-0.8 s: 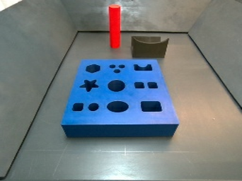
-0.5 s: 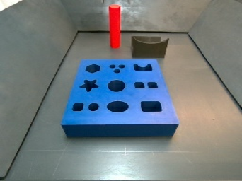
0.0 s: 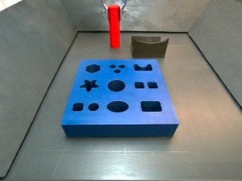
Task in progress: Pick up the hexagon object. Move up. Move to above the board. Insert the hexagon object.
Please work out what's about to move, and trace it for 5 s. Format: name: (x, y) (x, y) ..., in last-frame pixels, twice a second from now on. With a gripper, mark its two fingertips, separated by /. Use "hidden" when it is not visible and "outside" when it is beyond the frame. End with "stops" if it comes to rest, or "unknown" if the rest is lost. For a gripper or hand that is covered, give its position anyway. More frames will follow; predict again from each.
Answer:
red hexagonal peg: (115, 26) (115, 27) (116, 25) (116, 21) (115, 11) (114, 6) (113, 1) (110, 0) stops
gripper: (120, 20)/(110, 20) (120, 21)/(111, 21) (122, 19)/(112, 20) (122, 15)/(112, 16) (122, 1)/(112, 2) outside outside outside outside outside outside

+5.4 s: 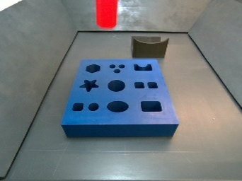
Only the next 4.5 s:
red hexagonal peg: (105, 0) (106, 16) (98, 26) (91, 35) (87, 38) (89, 41) (92, 43) (91, 46) (91, 50) (91, 53)
blue board with shaped holes: (119, 95) (119, 95) (119, 95) (119, 95) (119, 95) (120, 97) (120, 96) (116, 95) (112, 96) (108, 97)
gripper: outside (116, 4)/(99, 4) (112, 22)/(96, 23) (99, 26)/(84, 27) (99, 30)/(84, 32) (95, 31)/(79, 33) (99, 35)/(84, 37) (99, 39)/(84, 40) (102, 43)/(87, 44) (98, 49)/(84, 49)

